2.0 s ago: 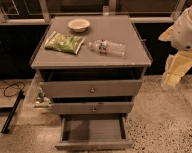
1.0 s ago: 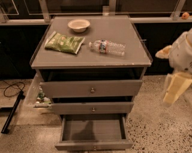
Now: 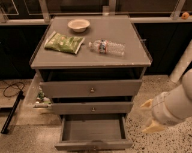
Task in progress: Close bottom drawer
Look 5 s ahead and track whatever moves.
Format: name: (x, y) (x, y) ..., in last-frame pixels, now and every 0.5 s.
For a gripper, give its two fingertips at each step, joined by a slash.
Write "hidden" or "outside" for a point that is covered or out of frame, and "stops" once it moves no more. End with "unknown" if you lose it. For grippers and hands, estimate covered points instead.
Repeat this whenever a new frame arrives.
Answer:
robot gripper with yellow fingers: (140, 107)/(142, 131) (135, 123)/(135, 127) (133, 123)/(133, 126) (129, 125)/(129, 128) (123, 131)/(123, 134) (120, 138)/(120, 141) (118, 142)/(118, 145) (120, 139)/(120, 142) (123, 136)/(124, 138) (126, 134)/(127, 136) (127, 134)/(127, 137)

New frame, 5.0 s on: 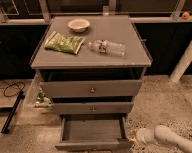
gray wooden drawer with metal knob: (94, 132) (94, 132) (94, 132) (94, 132) (94, 132) (94, 131) (94, 130) (94, 130) (94, 130) (94, 124) (94, 119)
robot gripper with yellow fingers: (127, 134)/(127, 137) (125, 137)/(125, 140) (121, 143)/(121, 145) (116, 146)/(116, 149) (112, 148)/(113, 150) (112, 146)/(113, 148) (112, 145)/(112, 148) (112, 145)/(112, 149) (112, 144)/(113, 152) (113, 135)/(114, 152) (111, 129)/(111, 144)

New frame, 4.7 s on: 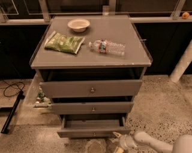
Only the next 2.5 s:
gray wooden drawer with metal knob: (94, 122) (94, 118) (94, 115) (94, 113) stops
robot gripper with yellow fingers: (113, 133)/(115, 152) (110, 128)/(110, 140) (109, 126)/(109, 131) (110, 124)/(110, 130) (111, 122)/(111, 138) (112, 120)/(112, 143)

